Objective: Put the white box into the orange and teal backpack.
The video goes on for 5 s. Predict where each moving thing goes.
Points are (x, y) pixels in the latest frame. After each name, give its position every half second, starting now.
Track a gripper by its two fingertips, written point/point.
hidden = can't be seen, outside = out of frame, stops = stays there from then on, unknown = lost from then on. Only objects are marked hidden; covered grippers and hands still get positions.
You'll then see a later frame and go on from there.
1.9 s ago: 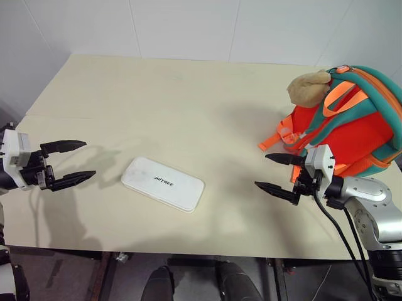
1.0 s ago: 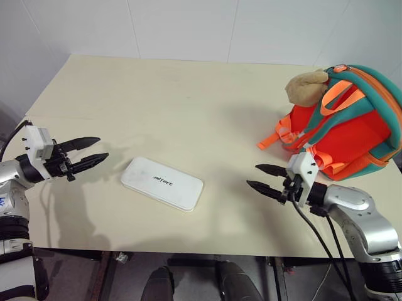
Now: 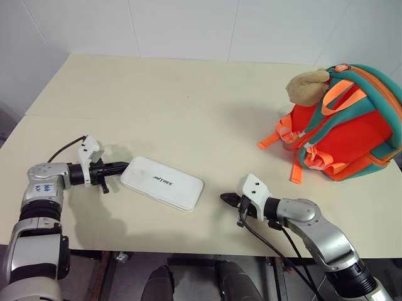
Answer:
white box: (163, 184) (172, 188) (178, 190) (183, 191) (183, 191) (183, 191) (180, 191) (180, 191) (181, 191) (181, 189) (181, 178)
left gripper: (129, 164)/(129, 166) (139, 166)/(139, 168) (140, 178)/(140, 180) (144, 186)/(144, 187) (138, 184)/(138, 186) (120, 155)/(132, 166) (134, 194)/(137, 193) (143, 191)/(147, 186) (149, 191)/(153, 186) (157, 188)/(160, 185) (158, 176)/(160, 173)
right gripper: (220, 195)/(220, 197) (212, 195)/(211, 197) (218, 188)/(218, 190) (223, 182)/(222, 184) (239, 187)/(238, 189) (249, 167)/(239, 193) (246, 159)/(234, 182) (231, 165)/(224, 191) (228, 164)/(223, 192) (227, 164)/(222, 192) (233, 157)/(223, 183)

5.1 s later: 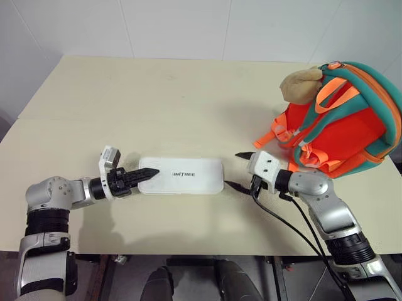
white box: (181, 176) (177, 150) (177, 149) (176, 150) (166, 145) (151, 138) (135, 132) (129, 126) (121, 116) (141, 129) (176, 130)
orange and teal backpack: (343, 122) (343, 122) (342, 121) (339, 120) (327, 121) (301, 128) (270, 144) (256, 153) (256, 153) (256, 152) (261, 151)
tan plush keychain: (301, 87) (301, 87) (300, 86) (296, 88) (276, 96) (247, 113) (221, 145) (216, 164) (219, 165) (220, 163) (221, 159)
left gripper: (158, 174)/(160, 171) (152, 154)/(154, 151) (153, 152)/(155, 149) (153, 153)/(155, 150) (143, 148)/(145, 145) (129, 141)/(131, 138) (111, 135)/(113, 132) (103, 129)/(106, 126) (90, 125)/(92, 121) (107, 129)/(112, 133) (143, 122)/(148, 134)
right gripper: (235, 155)/(224, 181) (320, 139)/(290, 151) (325, 130)/(299, 135) (298, 124)/(283, 125) (274, 126)/(263, 128) (253, 142)/(243, 147) (245, 177)/(236, 186) (251, 196)/(244, 208) (254, 195)/(248, 207) (251, 192)/(246, 203) (249, 189)/(244, 200)

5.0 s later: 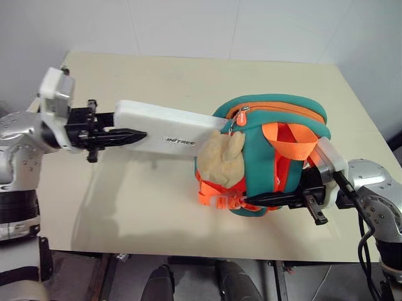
white box: (176, 130) (239, 139) hidden hidden hidden hidden hidden hidden hidden hidden hidden
orange and teal backpack: (261, 151) (260, 150) (255, 149) (249, 148) (247, 148) (245, 149) (245, 150) (246, 150) (245, 153) (242, 154) (236, 156)
tan plush keychain: (221, 159) (217, 159) (211, 155) (205, 151) (207, 155) (213, 162) (219, 166) (220, 166) (199, 154) (154, 151) (138, 179)
left gripper: (143, 122)/(148, 134) (217, 129)/(221, 144) (229, 125)/(232, 145) (229, 119)/(231, 144) (208, 125)/(212, 155) (207, 139)/(214, 173) (211, 148)/(221, 172) (214, 149)/(218, 156) (183, 132)/(187, 139) (144, 129)/(146, 135) (134, 159)/(136, 165)
right gripper: (249, 189)/(244, 200) (244, 189)/(239, 199) (243, 187)/(238, 197) (242, 186)/(236, 196) (241, 185)/(235, 195) (240, 182)/(234, 192) (239, 181)/(233, 191) (239, 181)/(233, 191) (241, 184)/(234, 194) stops

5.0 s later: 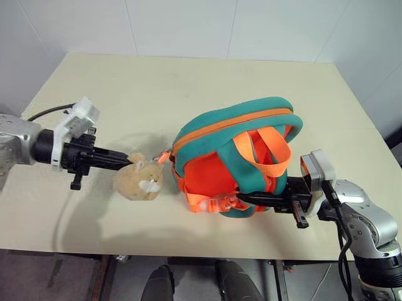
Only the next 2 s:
tan plush keychain: (138, 179) (143, 187) (156, 176) (159, 173) (163, 179)
left gripper: (134, 159)/(136, 165) (140, 169)/(140, 173) (153, 159)/(154, 164) (147, 149)/(150, 160) (128, 140)/(133, 164)
right gripper: (242, 186)/(236, 196) (242, 186)/(236, 195) (240, 185)/(234, 195) (245, 182)/(241, 199) (263, 172)/(266, 207)

